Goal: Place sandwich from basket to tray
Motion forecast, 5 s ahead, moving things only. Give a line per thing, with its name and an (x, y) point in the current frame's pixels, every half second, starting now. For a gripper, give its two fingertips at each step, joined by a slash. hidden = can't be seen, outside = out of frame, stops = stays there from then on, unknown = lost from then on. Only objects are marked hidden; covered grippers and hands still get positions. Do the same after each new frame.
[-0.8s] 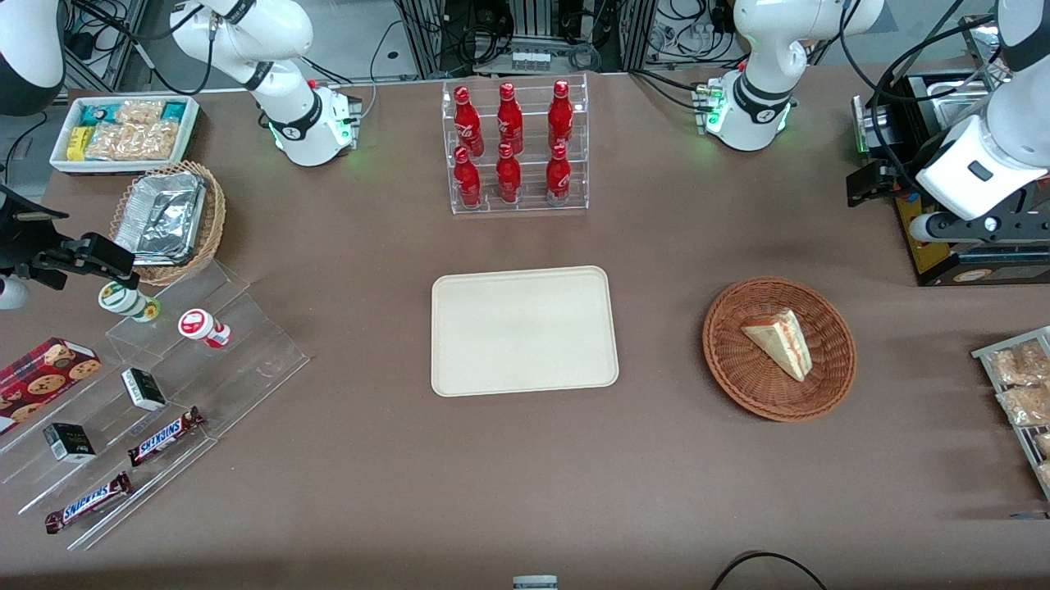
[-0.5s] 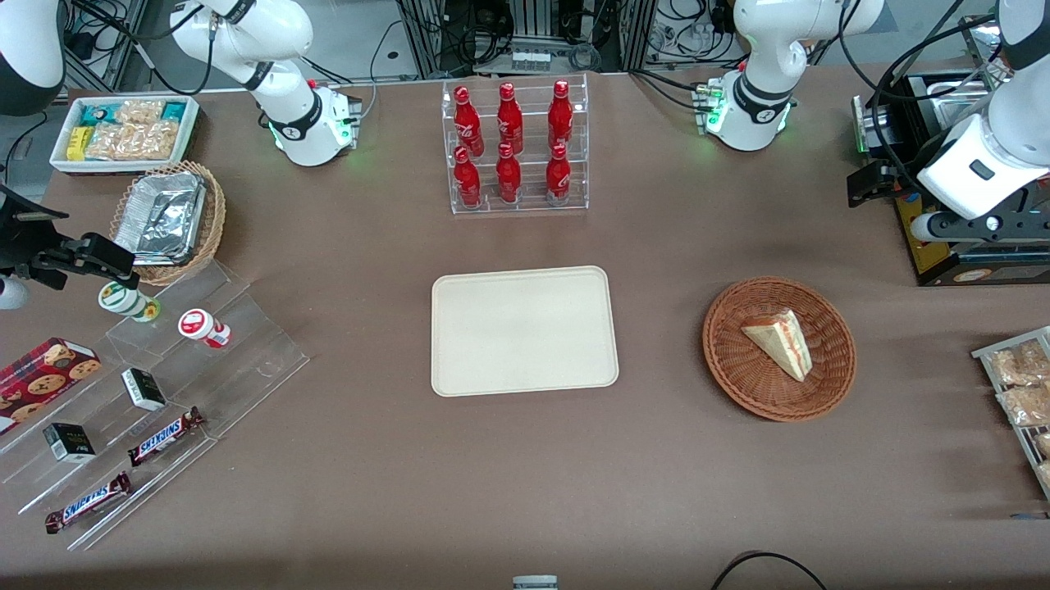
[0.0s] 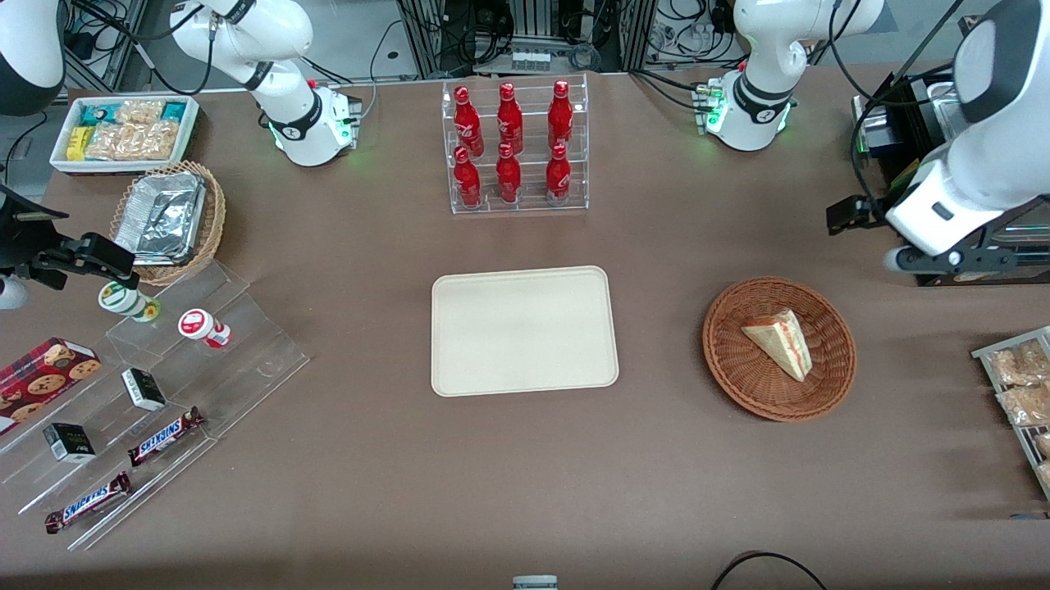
triangular sandwich: (781, 343) (781, 343) (781, 343) (781, 343) (781, 343) (781, 343) (781, 343) (782, 341) (761, 330) (692, 323) (609, 319)
gripper: (834, 228)/(897, 229) (807, 268)/(863, 269) (792, 292)/(844, 292) (789, 316)/(835, 303) (781, 336)/(815, 308) (774, 341)/(804, 310) (767, 342)/(793, 316) (775, 334)/(784, 325) (770, 316)/(776, 311) (689, 300)/(696, 297) (603, 295)/(610, 293)

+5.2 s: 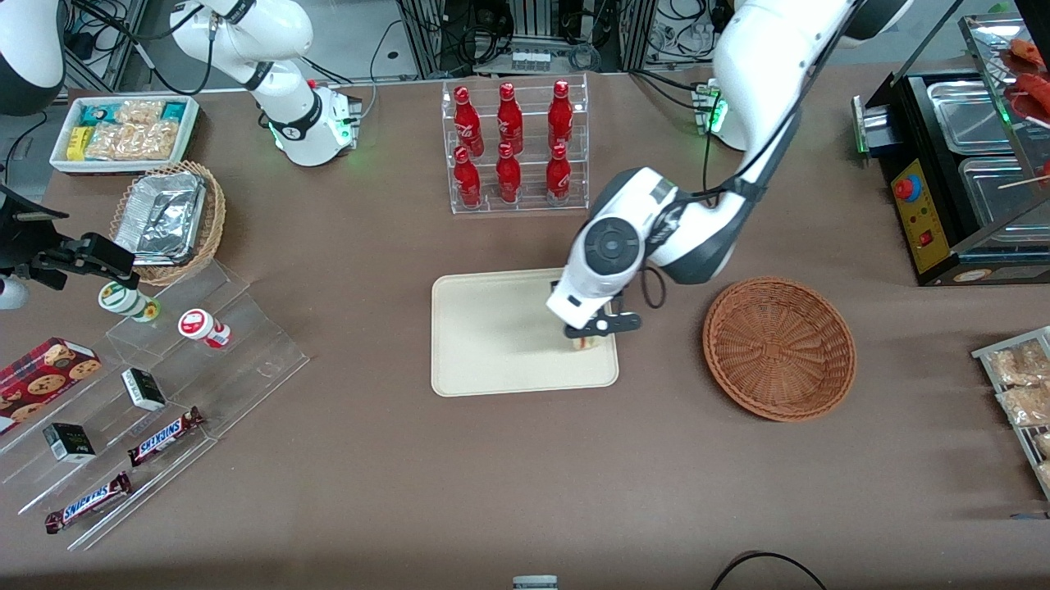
triangular sandwich: (581, 318) (554, 321) (533, 324) (533, 328) stops
gripper: (580, 293)/(587, 292) (534, 293)/(541, 292) (531, 306)/(537, 305) (529, 312)/(536, 311) (524, 317)/(542, 313) (510, 316)/(555, 307) (546, 310)/(597, 302) (635, 318)/(689, 309) (722, 310)/(779, 301) (769, 270)/(828, 263) (813, 232)/(875, 228)

